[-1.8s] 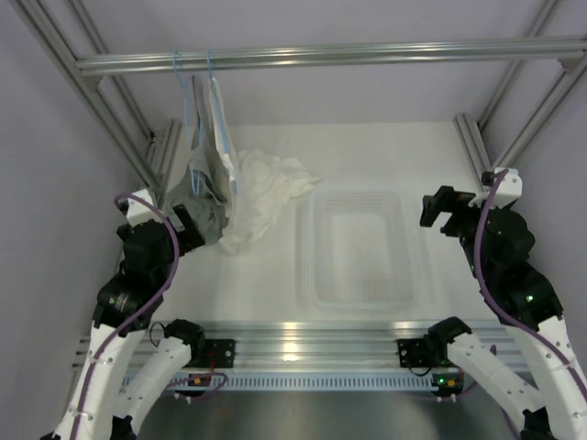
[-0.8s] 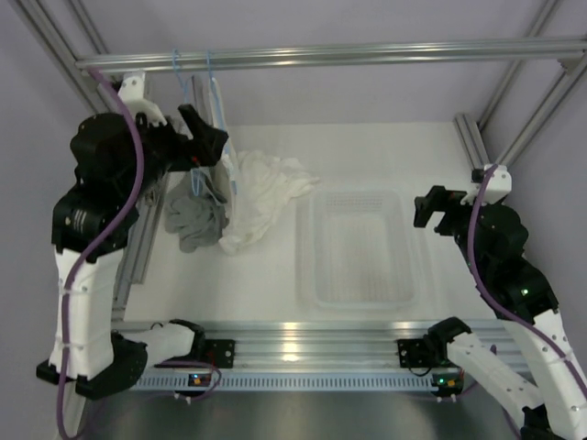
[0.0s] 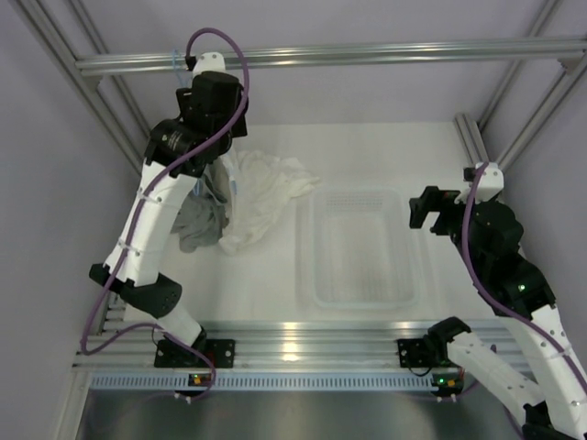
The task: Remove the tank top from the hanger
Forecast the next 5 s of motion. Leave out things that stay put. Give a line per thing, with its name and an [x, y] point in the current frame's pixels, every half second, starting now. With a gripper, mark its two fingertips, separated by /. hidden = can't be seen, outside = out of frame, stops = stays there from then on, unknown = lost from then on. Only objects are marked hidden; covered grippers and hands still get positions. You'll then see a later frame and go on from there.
white tank top: [255, 186] [256, 187] [255, 188] [252, 187] [250, 193] [249, 221] [247, 246] [246, 253] [247, 252] [247, 252] [248, 247]
light blue wire hanger: [221, 126] [222, 127] [221, 126] [217, 129] [215, 147] [218, 192] [221, 221] [222, 227] [223, 226] [224, 225] [220, 222]
robot's left gripper: [200, 124]/[230, 120] [214, 128]/[226, 126] [221, 133]/[221, 133] [217, 125]/[217, 125] [216, 150]/[216, 150] [223, 202]/[223, 202] [221, 241]/[221, 241] [220, 242]/[220, 242] [221, 241]/[221, 241] [224, 241]/[224, 241] [216, 236]/[216, 236]
robot's right gripper: [412, 199]/[452, 199] [412, 200]/[452, 200] [411, 201]/[451, 201] [410, 201]/[450, 201] [403, 204]/[441, 201] [322, 211]/[342, 191] [268, 176]/[284, 158] [258, 180]/[272, 164] [260, 186]/[275, 170] [266, 178]/[266, 177] [279, 152]/[280, 152]

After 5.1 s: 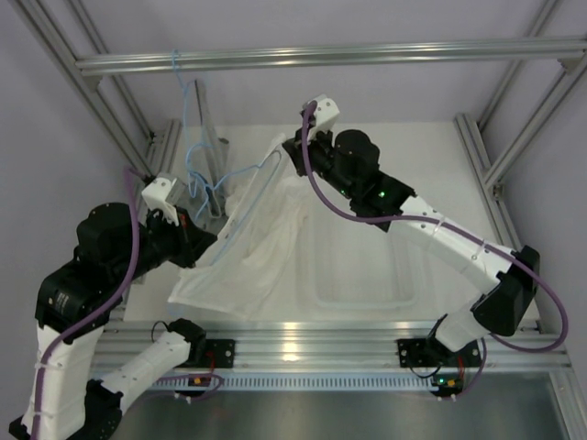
light blue wire hanger: [219, 221] [206, 204] [218, 173] [212, 143] [195, 121] [202, 103] [216, 160] [219, 160] [228, 131] [234, 118] [226, 123]
robot's left gripper: [216, 236]/[216, 236] [204, 232]/[204, 232] [217, 210]/[217, 210] [227, 175]/[227, 175] [217, 161]/[217, 161] [216, 134]/[216, 134] [216, 173]/[216, 173] [211, 178]/[211, 178] [229, 138]/[229, 138] [238, 134]/[238, 134] [209, 154]/[246, 151]
robot's right gripper: [284, 143]/[284, 142] [287, 146]/[287, 145] [271, 187]/[272, 187] [257, 213]/[263, 206] [254, 216]/[259, 210] [276, 210]/[285, 201] [328, 191]/[343, 183] [335, 192]/[350, 184] [336, 191]/[352, 184] [336, 192]/[352, 185] [318, 209]/[342, 192]

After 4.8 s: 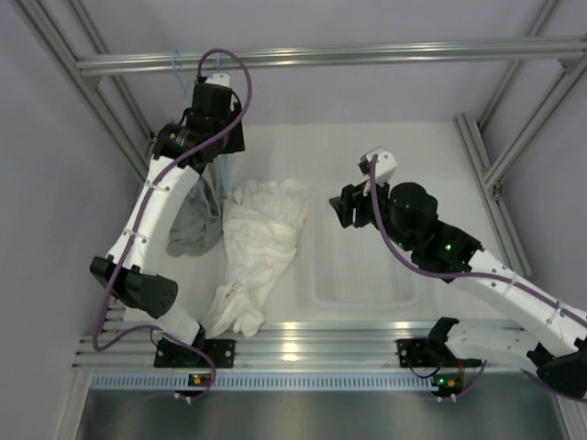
white tank top: [257, 251] [257, 251] [257, 251] [257, 251] [256, 253] [255, 265] [257, 266] [265, 246] [295, 211] [337, 225] [354, 230]
robot's left gripper: [222, 142]/[238, 141] [190, 178]/[229, 175] [183, 226]/[219, 228] [165, 234]/[201, 233] [166, 237]/[202, 235] [168, 235]/[203, 234] [166, 236]/[201, 235] [159, 237]/[195, 234] [158, 237]/[194, 234] [159, 237]/[195, 234] [167, 233]/[203, 230]
robot's right gripper: [331, 198]/[350, 189] [293, 235]/[314, 209] [264, 249]/[281, 219] [246, 244]/[261, 216] [250, 263]/[266, 238] [257, 262]/[257, 261] [257, 250]/[258, 249] [264, 221]/[265, 219] [309, 178]/[310, 177] [358, 190]/[360, 189] [374, 212]/[376, 211]

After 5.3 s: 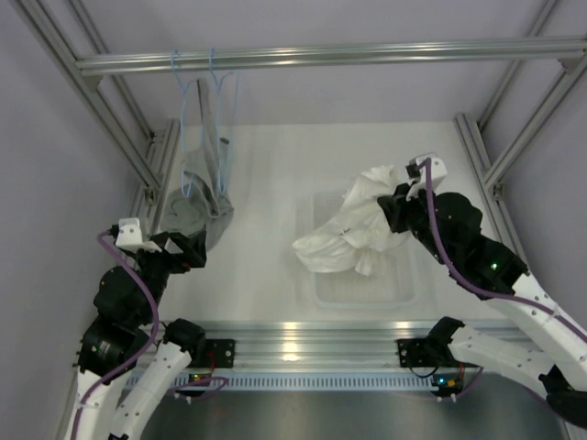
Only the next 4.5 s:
white tank top: [358, 226] [364, 220] [374, 217] [374, 223] [358, 244] stops
robot's left gripper: [167, 232]/[203, 229] [167, 232]/[203, 229] [169, 232]/[204, 230] [170, 232]/[205, 229] [170, 232]/[205, 229] [169, 230]/[205, 225] [139, 241]/[174, 223] [145, 242]/[180, 226] [154, 239]/[189, 226] [159, 239]/[194, 227]
robot's right gripper: [383, 197]/[385, 197] [395, 190]/[396, 190] [404, 187]/[406, 187] [391, 193]/[392, 192] [354, 220]/[355, 219] [350, 235]/[364, 232] [383, 179]/[423, 175] [437, 207]/[483, 210] [439, 211]/[484, 215] [450, 212]/[496, 220]

